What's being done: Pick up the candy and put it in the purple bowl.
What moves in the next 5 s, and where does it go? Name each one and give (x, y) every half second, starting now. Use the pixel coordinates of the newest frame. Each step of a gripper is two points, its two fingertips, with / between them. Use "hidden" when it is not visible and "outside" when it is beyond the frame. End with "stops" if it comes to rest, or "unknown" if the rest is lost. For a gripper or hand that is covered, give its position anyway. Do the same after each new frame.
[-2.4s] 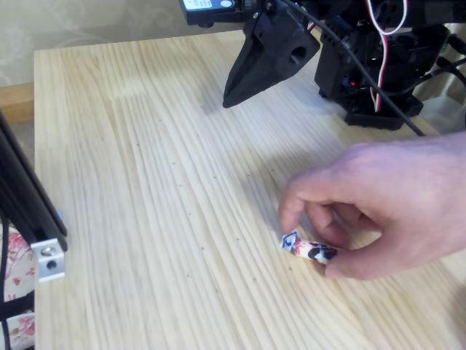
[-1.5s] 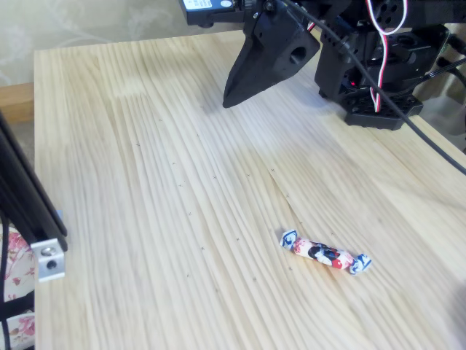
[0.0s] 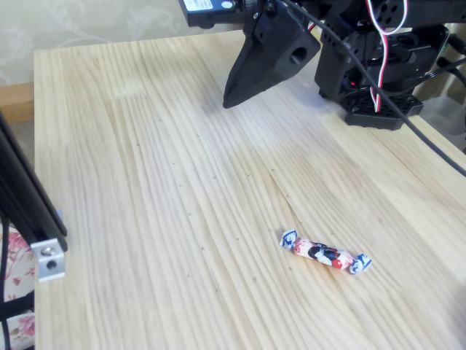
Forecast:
black robot gripper: (226, 106)/(225, 102) (226, 107)/(226, 103) (227, 108)/(226, 104) (227, 108)/(226, 104) (225, 107)/(225, 102) (224, 105)/(224, 101) (225, 106)/(224, 101) (226, 107)/(225, 102) (229, 108)/(229, 104) (244, 114)/(244, 110) (264, 118)/(263, 113)

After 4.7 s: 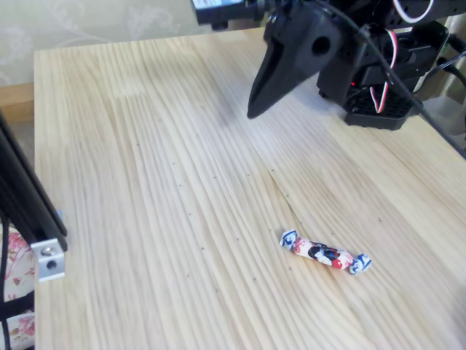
black robot gripper: (250, 117)/(250, 112) (273, 119)/(272, 114) (295, 121)/(293, 116) (327, 149)/(325, 143) (345, 191)/(343, 185) (350, 232)/(348, 225) (353, 254)/(349, 234) (356, 271)/(350, 236) (355, 277)/(348, 237) (351, 277)/(345, 238) (349, 280)/(344, 241)

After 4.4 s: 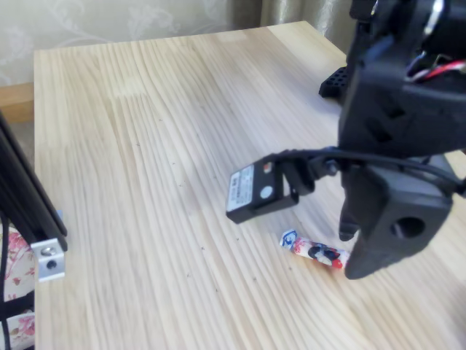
wrapped candy: (325, 253) (325, 253) (325, 253) (325, 253) (326, 253) (326, 254) (330, 240) (363, 217) (438, 195) hidden hidden
black robot gripper: (351, 276)/(345, 238) (350, 280)/(345, 241) (349, 283)/(344, 244) (346, 281)/(342, 245) (343, 277)/(340, 245) (340, 272)/(338, 246) (343, 257)/(340, 233) (376, 233)/(363, 209) (451, 207)/(411, 183) outside outside

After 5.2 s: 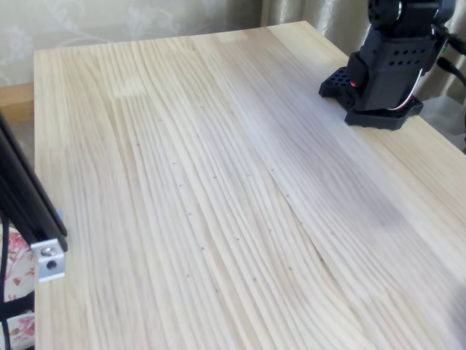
black robot gripper: outside outside outside outside outside outside (251, 142)/(249, 136) (241, 128)/(240, 123) (229, 111)/(228, 107) (226, 107)/(225, 103) (226, 106)/(225, 102)

